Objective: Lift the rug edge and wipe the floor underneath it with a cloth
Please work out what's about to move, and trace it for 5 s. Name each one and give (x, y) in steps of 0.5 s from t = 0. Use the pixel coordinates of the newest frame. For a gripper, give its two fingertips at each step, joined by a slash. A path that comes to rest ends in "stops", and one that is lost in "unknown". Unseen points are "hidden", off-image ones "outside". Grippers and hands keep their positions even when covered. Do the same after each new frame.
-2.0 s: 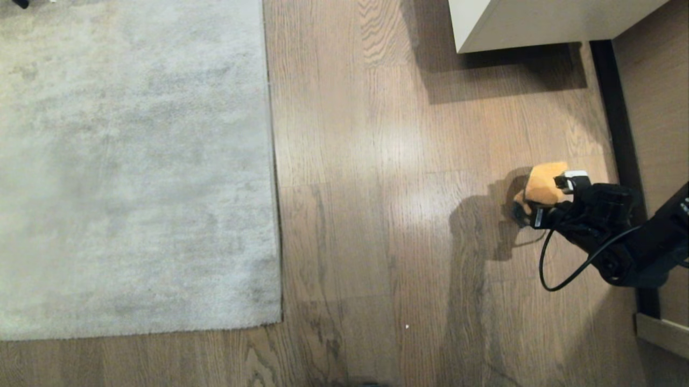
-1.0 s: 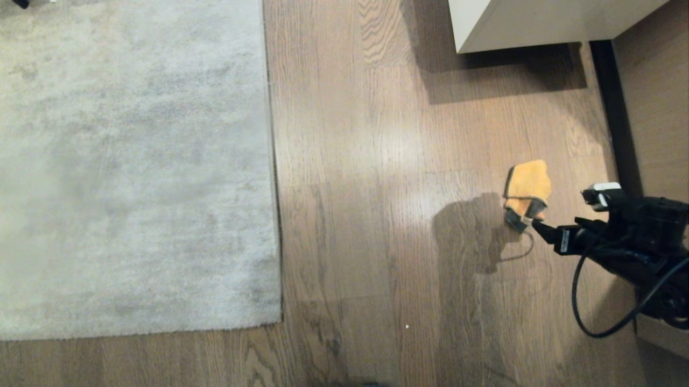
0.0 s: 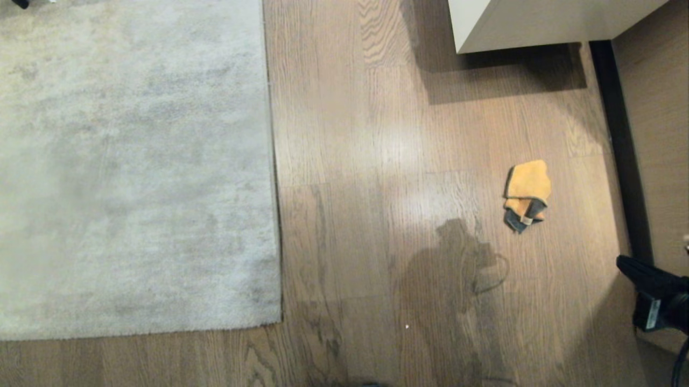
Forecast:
orange and gray cloth: (526, 195) (526, 195) (526, 195) (526, 195) (526, 195) (526, 195) (526, 195) (526, 195) (526, 195) (520, 202) (510, 215)
robot's right gripper: (626, 256)/(627, 255) (667, 297)/(668, 297) outside outside outside stops

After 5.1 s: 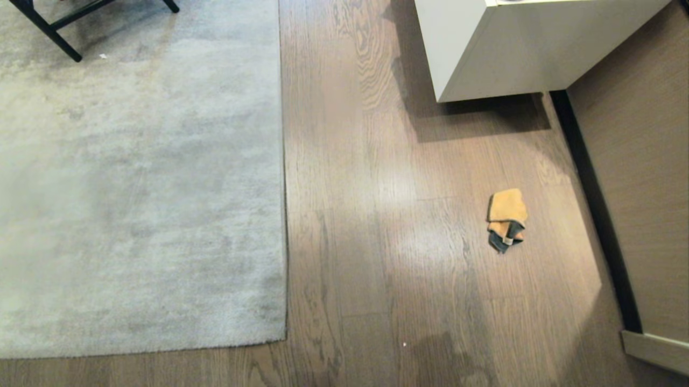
orange and gray cloth: (507, 219) (498, 234) (491, 249) (486, 264) (482, 279) (478, 295) (476, 309) stops

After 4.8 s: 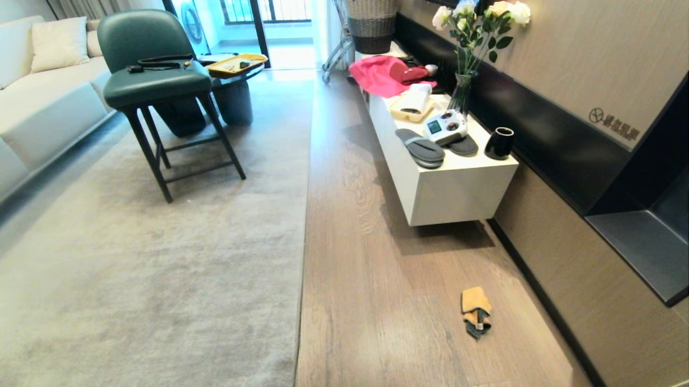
orange and gray cloth: (476, 312) (474, 315) (469, 323) (463, 331) (459, 338) (456, 343) (453, 348) stops

